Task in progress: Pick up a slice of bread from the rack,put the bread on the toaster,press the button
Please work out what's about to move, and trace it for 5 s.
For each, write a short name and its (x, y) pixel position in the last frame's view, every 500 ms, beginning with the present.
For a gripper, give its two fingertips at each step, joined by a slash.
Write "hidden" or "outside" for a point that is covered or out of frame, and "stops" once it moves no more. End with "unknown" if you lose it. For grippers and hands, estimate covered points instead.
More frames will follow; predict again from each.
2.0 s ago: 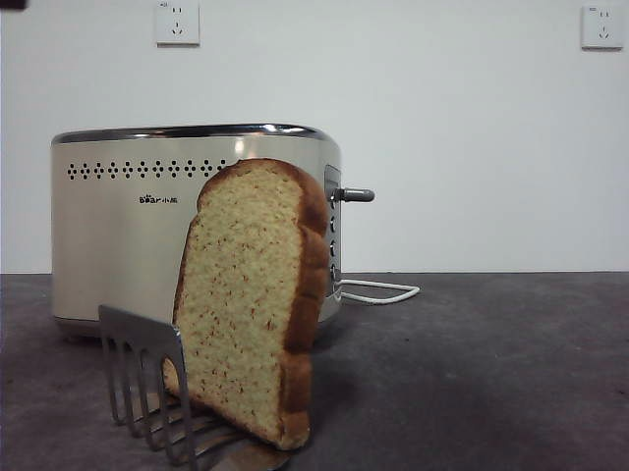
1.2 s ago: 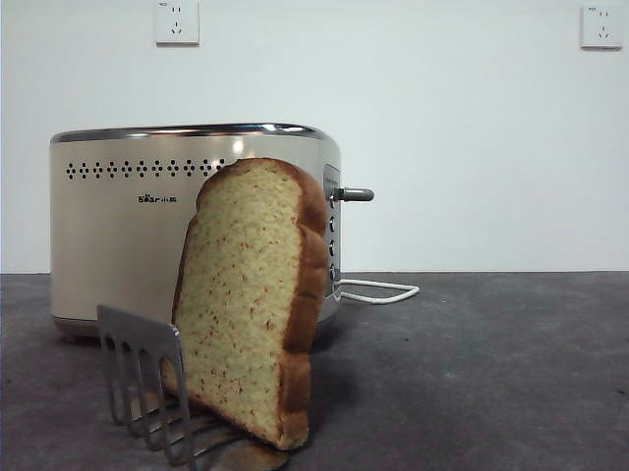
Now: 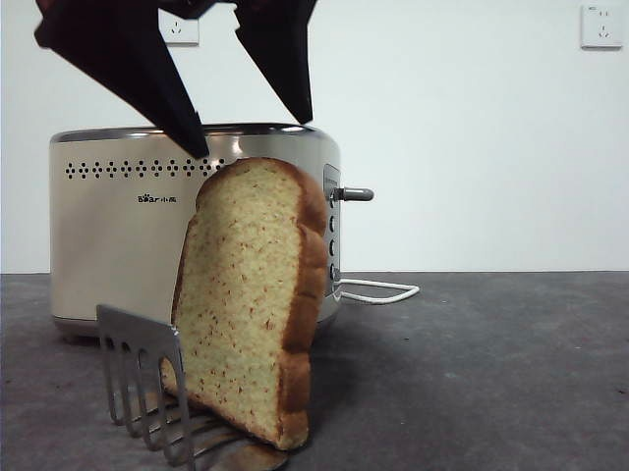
slice of bread: (249, 299) (248, 299) (238, 295) (190, 202) (123, 68) (100, 0) (107, 17) (154, 42) (161, 53) (174, 51) (176, 77)
left gripper: (201, 155)/(306, 121) (180, 223)/(292, 199) (211, 216)/(253, 203) (177, 130)/(199, 121) (116, 29)/(138, 24) outside outside outside outside outside (177, 41)/(185, 43)

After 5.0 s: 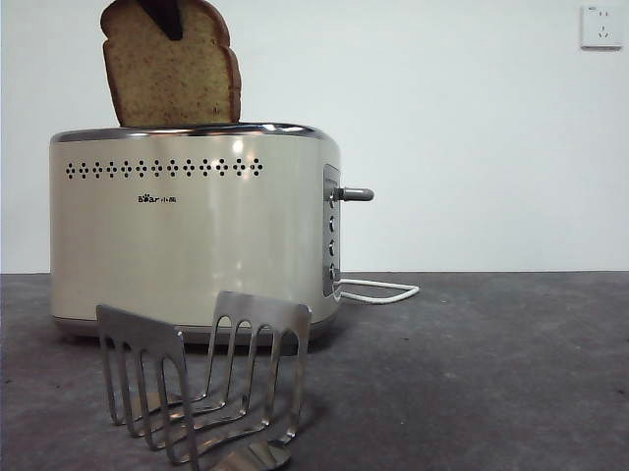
slice of bread: (175, 75) (191, 128) (184, 149) (182, 152) (182, 152) (182, 152) (182, 159) (182, 191) (182, 209) (182, 207) (182, 185)
gray toaster lever: (356, 195) (356, 195) (357, 203) (357, 203) (357, 203) (357, 203) (357, 210) (357, 241) (357, 259) (357, 258) (356, 236)
left gripper: (176, 38)/(184, 41) (200, 95)/(206, 95) (200, 109)/(215, 109) outside outside outside outside outside outside outside outside
right gripper: outside outside outside outside (469, 63)/(472, 68) (362, 137)/(365, 141) (357, 196)/(360, 200) (352, 228)/(355, 232) (349, 246)/(352, 250) (352, 245)/(355, 249) (367, 212)/(370, 216)

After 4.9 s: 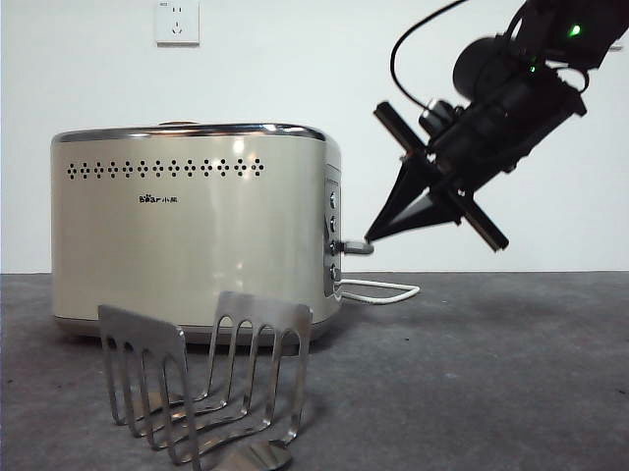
slice of bread: (182, 196) (181, 150) stops
gray toaster lever: (356, 248) (357, 201) stops
right gripper: (366, 236)/(369, 240) (371, 139)/(374, 143) outside outside outside outside outside outside outside outside outside

